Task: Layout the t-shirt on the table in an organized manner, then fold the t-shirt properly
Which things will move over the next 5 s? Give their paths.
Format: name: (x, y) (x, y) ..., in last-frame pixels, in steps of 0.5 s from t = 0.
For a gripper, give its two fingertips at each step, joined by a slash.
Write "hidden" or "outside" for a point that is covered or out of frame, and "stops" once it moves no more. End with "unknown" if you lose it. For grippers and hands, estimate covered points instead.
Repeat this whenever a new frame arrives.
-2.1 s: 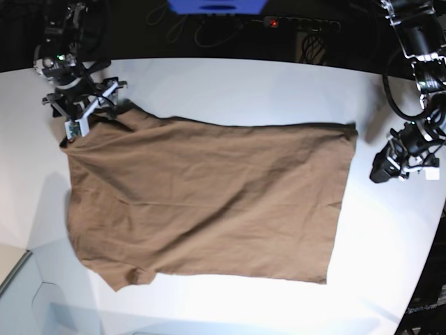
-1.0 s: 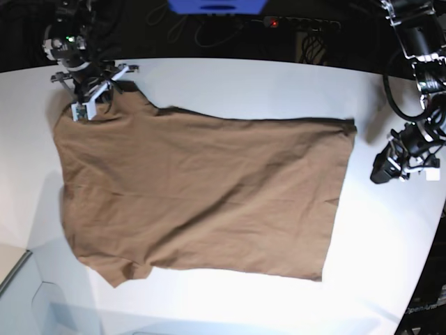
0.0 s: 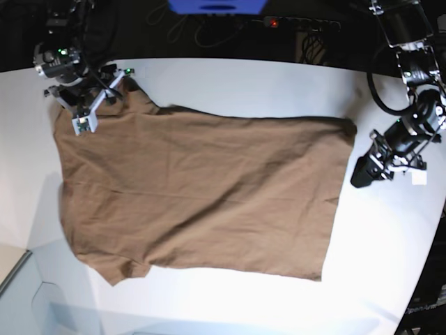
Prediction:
robot's left gripper: (359, 179)/(356, 188) (358, 148)/(349, 171) (354, 132)/(338, 152) (367, 132)/(339, 143) (346, 126)/(328, 130) (340, 126)/(335, 128) (338, 127)/(337, 127) (338, 127)/(337, 127) (338, 127)/(337, 127) (339, 132)/(338, 133) (356, 157)/(355, 158)
robot's right gripper: (113, 98)/(95, 101) (74, 116)/(56, 116) (83, 110)/(66, 112) (83, 110)/(66, 111) (83, 109)/(66, 111) (83, 110)/(66, 111) (84, 109)/(66, 111) (76, 102)/(52, 100) (91, 94)/(69, 93) (77, 96)/(76, 96) (66, 131)/(65, 131)

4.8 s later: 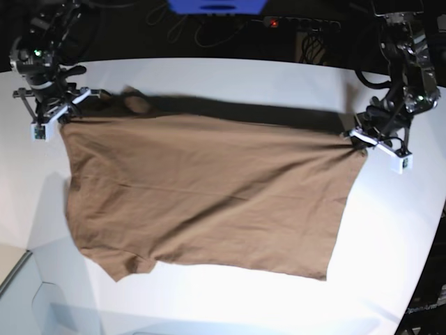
brown t-shirt: (202, 188) (199, 201) (198, 208) stops
robot's left gripper: (356, 145)/(355, 145) (354, 190)/(353, 190) (351, 199)/(350, 199) (337, 192)/(335, 193) (339, 205)/(333, 208) (344, 217)/(337, 220) (366, 191)/(347, 204) (370, 183)/(352, 197) (366, 180)/(346, 192) (366, 179)/(349, 190) (358, 176)/(358, 176)
robot's right gripper: (68, 118)/(67, 118) (64, 159)/(63, 159) (73, 176)/(73, 176) (75, 176)/(75, 176) (76, 173)/(75, 173) (77, 165)/(76, 165) (76, 165)/(76, 165) (83, 164)/(66, 161) (85, 164)/(63, 160) (85, 160)/(63, 156) (89, 153)/(67, 150)

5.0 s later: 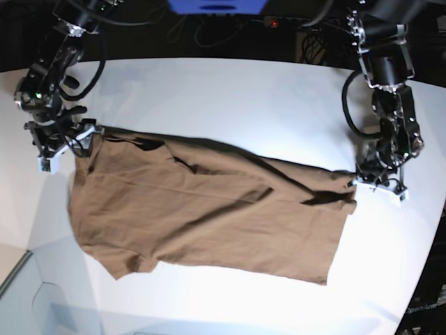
brown t-shirt: (198, 209) (198, 209) (198, 209) (198, 209) (198, 209) (198, 209) (198, 209) (199, 208) (200, 204) (197, 179) (207, 154)
robot's left gripper: (358, 176)/(358, 176) (359, 161)/(359, 161) (369, 162)/(351, 171) (368, 176)/(348, 188) (368, 177)/(347, 189) (368, 190)/(347, 202) (356, 187)/(337, 195) (348, 188)/(346, 189) (347, 178)/(346, 179) (346, 147)/(345, 147) (356, 113)/(354, 114)
robot's right gripper: (89, 153)/(67, 150) (94, 152)/(70, 152) (94, 148)/(70, 148) (95, 148)/(71, 148) (95, 148)/(71, 148) (95, 148)/(71, 148) (95, 148)/(71, 148) (93, 148)/(69, 148) (85, 139)/(79, 139) (63, 120)/(61, 120) (68, 100)/(66, 100)

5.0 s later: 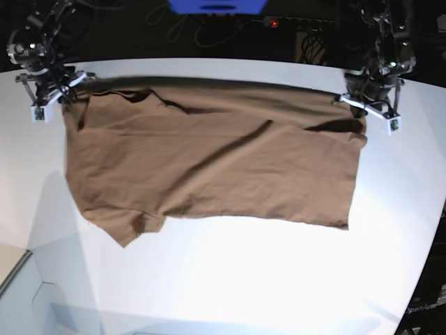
brown t-shirt: (207, 154) (203, 144) (202, 144) (201, 144) (201, 144) (201, 144) (202, 145) (203, 145) stops
robot's left gripper: (356, 113)/(354, 114) (356, 109)/(354, 110) (362, 103)/(349, 106) (368, 119)/(346, 122) (386, 153)/(366, 161) (390, 183)/(371, 192) (390, 203)/(372, 214) (354, 220)/(335, 227) (350, 212)/(331, 218) (338, 214)/(329, 215) (326, 214)/(325, 214)
robot's right gripper: (68, 100)/(66, 100) (64, 84)/(59, 84) (67, 86)/(54, 85) (54, 95)/(33, 92) (75, 162)/(48, 163) (80, 201)/(57, 201) (89, 197)/(71, 195) (90, 195)/(88, 194) (95, 196)/(93, 196) (95, 196)/(93, 196) (89, 195)/(87, 195)

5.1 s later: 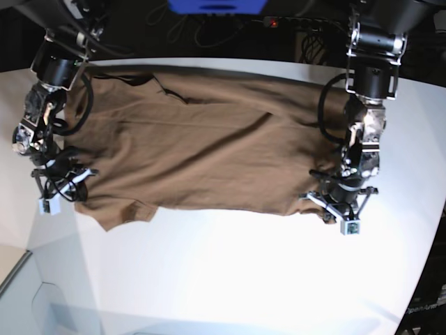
brown t-shirt: (206, 144) (206, 134) (207, 123) (208, 113) (209, 111) (211, 110) (209, 120) (205, 120) (200, 119) stops
robot's left gripper: (326, 216)/(324, 216) (344, 213)/(343, 213) (356, 195)/(354, 195) (367, 156)/(366, 157) (362, 121)/(361, 121) (362, 119)/(360, 120) (348, 121)/(347, 122) (345, 121)/(343, 122) (345, 121)/(344, 121) (342, 121)/(341, 122) (344, 121)/(339, 124)
robot's right gripper: (86, 197)/(84, 197) (81, 191)/(79, 192) (79, 165)/(77, 165) (58, 137)/(57, 137) (80, 115)/(79, 116) (88, 113)/(87, 113) (89, 151)/(78, 152) (75, 137)/(53, 140) (53, 150)/(28, 152) (65, 120)/(40, 122) (64, 120)/(38, 122)

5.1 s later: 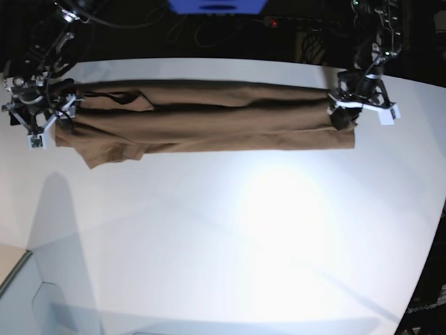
brown t-shirt: (199, 118) (199, 117) (199, 117) (199, 117) (199, 117) (201, 117) (201, 117) (202, 117) (203, 116) (206, 115) (210, 114)
robot's right gripper: (65, 120)/(37, 122) (49, 113)/(19, 116) (48, 98)/(18, 102) (30, 121)/outside (96, 153)/(66, 158) (103, 156)/(75, 157) (103, 158)/(83, 158) (92, 157)/(91, 157) (73, 148)/(72, 148) (80, 120)/(78, 120) (87, 122)/(85, 123)

